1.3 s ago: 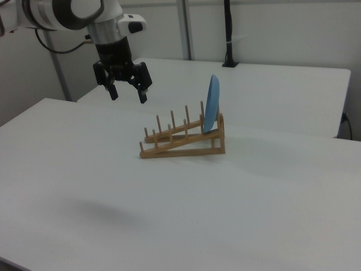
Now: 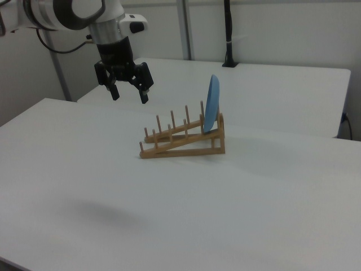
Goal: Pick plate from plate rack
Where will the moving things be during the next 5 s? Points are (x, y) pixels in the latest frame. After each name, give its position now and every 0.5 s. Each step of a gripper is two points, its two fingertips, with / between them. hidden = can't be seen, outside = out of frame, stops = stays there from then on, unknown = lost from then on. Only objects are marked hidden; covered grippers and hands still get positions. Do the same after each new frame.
blue plate: (212, 103) (212, 103) (212, 103) (212, 103) (212, 103) (212, 103) (212, 103) (212, 103) (211, 100) (210, 96) (198, 100)
gripper: (145, 102)/(119, 99) (145, 101)/(118, 98) (149, 97)/(121, 97) (182, 74)/(157, 74) (202, 76)/(181, 70) (215, 93)/(196, 87) (218, 101)/(202, 95) (219, 106)/(207, 100) (216, 104)/(213, 103) (216, 104)/(214, 103) (222, 88)/(220, 87)

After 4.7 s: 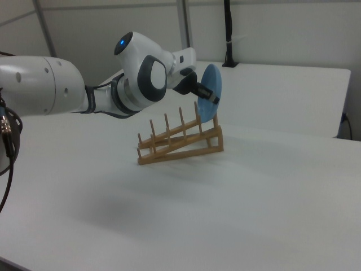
blue plate: (209, 94) (189, 104) (168, 115) (147, 125) (127, 163) (121, 185) (126, 193) (129, 198) stops
gripper: (218, 101)/(216, 100) (223, 78)/(222, 77) (217, 87)/(216, 86) (163, 127)/(162, 126) (141, 165)/(138, 164) (154, 190)/(152, 189) (157, 198)/(155, 197) (166, 197)/(150, 192) (158, 143)/(135, 132) (123, 112)/(102, 100) (137, 102)/(113, 93)

